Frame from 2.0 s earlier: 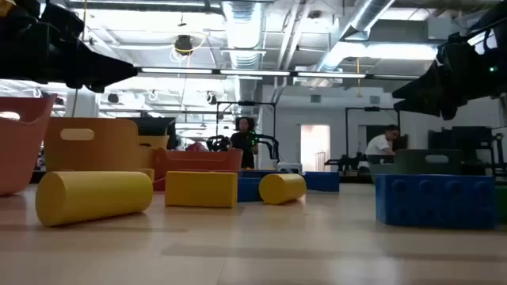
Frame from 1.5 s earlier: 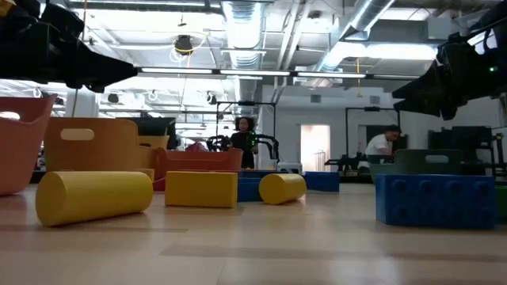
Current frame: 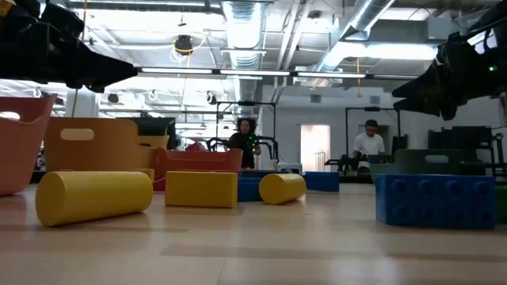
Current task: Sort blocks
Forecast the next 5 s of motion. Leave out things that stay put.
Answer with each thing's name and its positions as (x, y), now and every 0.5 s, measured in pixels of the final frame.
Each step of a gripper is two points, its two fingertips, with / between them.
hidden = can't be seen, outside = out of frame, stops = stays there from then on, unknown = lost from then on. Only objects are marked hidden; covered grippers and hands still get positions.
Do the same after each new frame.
blue rectangular block: (321, 181) (321, 181) (321, 181) (321, 181) (321, 181) (321, 181) (324, 182) (328, 182) (333, 183) (350, 163) (372, 132)
robot's left gripper: (136, 76)/(132, 73) (136, 74)/(132, 69) (136, 74)/(132, 67) (130, 57)/(124, 46) (143, 52)/(143, 45) (172, 49)/(174, 44) (175, 50)/(177, 45) (174, 50)/(175, 44) (172, 54)/(174, 49) (172, 55)/(173, 50) (170, 63)/(172, 58)
robot's right gripper: (392, 94)/(395, 106) (390, 82)/(393, 99) (390, 84)/(393, 101) (397, 72)/(387, 91) (360, 129)/(359, 128) (315, 163)/(323, 162) (312, 179)/(322, 175) (318, 149)/(325, 148) (317, 193)/(329, 188) (328, 173)/(330, 172) (363, 136)/(366, 134)

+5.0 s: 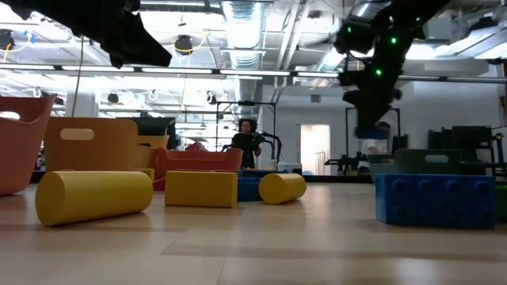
blue rectangular block: (372, 132) (405, 147) hidden hidden hidden hidden hidden hidden hidden hidden hidden
robot's left gripper: (170, 63)/(172, 58) (174, 67)/(176, 62) (174, 67)/(176, 63) (175, 64)/(176, 58) (174, 55)/(173, 48) (172, 58)/(172, 51) (172, 60)/(171, 53) (172, 62)/(172, 57) (165, 74)/(167, 74) (176, 71)/(177, 72) (178, 75)/(179, 76)
robot's right gripper: (363, 136)/(366, 134) (395, 160)/(403, 155) (371, 132)/(376, 128) (454, 137)/(431, 134) (452, 165)/(416, 157) (475, 200)/(420, 186) (442, 196)/(424, 191) (323, 153)/(319, 149) (235, 138)/(237, 136) (216, 141)/(220, 139) (216, 125)/(223, 123)

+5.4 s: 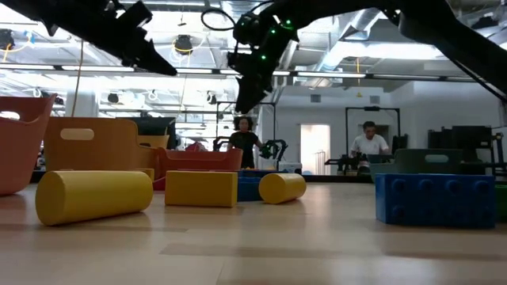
robot's left gripper: (175, 73)/(177, 72) (153, 60)/(155, 58) (159, 62)/(161, 60) (174, 70)/(175, 70) (178, 81)/(180, 80) (171, 71)/(173, 69) (166, 77)/(169, 75) (161, 84)/(164, 83) stops
robot's right gripper: (237, 112)/(244, 113) (247, 93)/(252, 94) (275, 42)/(282, 44) (274, 94)/(281, 94) (268, 135)/(276, 134) (269, 146)/(278, 144) (278, 158)/(286, 154) (277, 158)/(285, 155) (270, 156)/(278, 155) (271, 179)/(279, 176) (273, 186)/(280, 184)

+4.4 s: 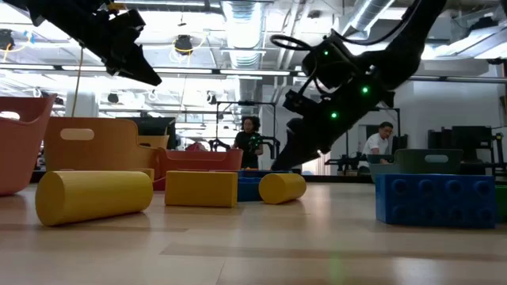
small blue block: hidden hidden hidden (326, 158) (351, 167) (360, 148) (401, 137) hidden hidden hidden hidden
robot's left gripper: (159, 84)/(162, 82) (159, 82)/(161, 81) (165, 73)/(167, 71) (176, 54)/(179, 52) (192, 55)/(195, 55) (195, 59)/(199, 57) (187, 83)/(188, 82) (189, 78)/(190, 76) (178, 105)/(179, 102) (165, 107)/(165, 105) (138, 140)/(134, 140)
robot's right gripper: (270, 171)/(279, 170) (271, 185)/(279, 183) (286, 186)/(290, 184) (334, 164)/(339, 160) (352, 179)/(357, 174) (360, 143)/(366, 139) (405, 142)/(414, 140) (389, 136)/(403, 133) (315, 89)/(324, 92) (290, 78)/(300, 84) (275, 59)/(286, 69)

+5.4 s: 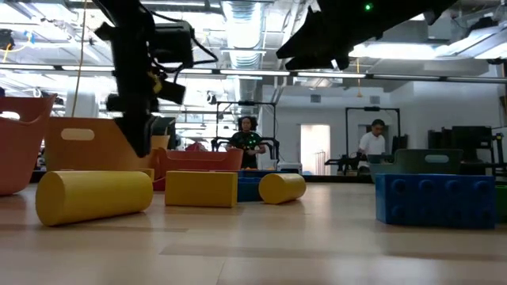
small yellow block: (143, 180) (143, 180) (143, 180) (142, 180) (140, 180) (149, 172) hidden hidden hidden hidden hidden
robot's left gripper: (143, 159)/(138, 163) (144, 155)/(137, 158) (158, 145)/(150, 148) (145, 169)/(135, 173) (139, 174)/(134, 176) (150, 164)/(144, 165) (174, 117)/(172, 117) (194, 158)/(185, 166) (204, 161)/(181, 170) (211, 167)/(185, 174) (212, 175)/(190, 180)
robot's right gripper: (277, 55)/(286, 66) (277, 61)/(287, 70) (277, 64)/(287, 72) stops

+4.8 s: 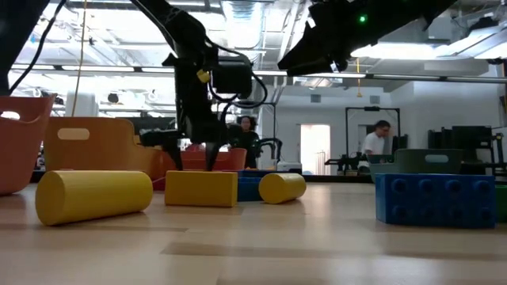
small yellow block: hidden hidden hidden (162, 106) (120, 119) hidden hidden hidden hidden hidden hidden
robot's left gripper: (208, 175)/(184, 180) (204, 176)/(186, 179) (197, 168)/(185, 171) (157, 107)/(150, 108) (109, 124)/(106, 124) (114, 122)/(109, 125) (216, 59)/(222, 57) (235, 53)/(238, 51) (223, 80)/(222, 80) (169, 90)/(167, 87) (167, 84)/(166, 75)
robot's right gripper: (278, 67)/(288, 73) (278, 67)/(287, 73) (278, 67)/(287, 73) (278, 67)/(288, 73) (278, 65)/(287, 72) (278, 66)/(287, 72) (277, 63)/(286, 68) (271, 64)/(283, 71) (267, 62)/(279, 70) (277, 88)/(287, 96) (272, 131)/(272, 125)

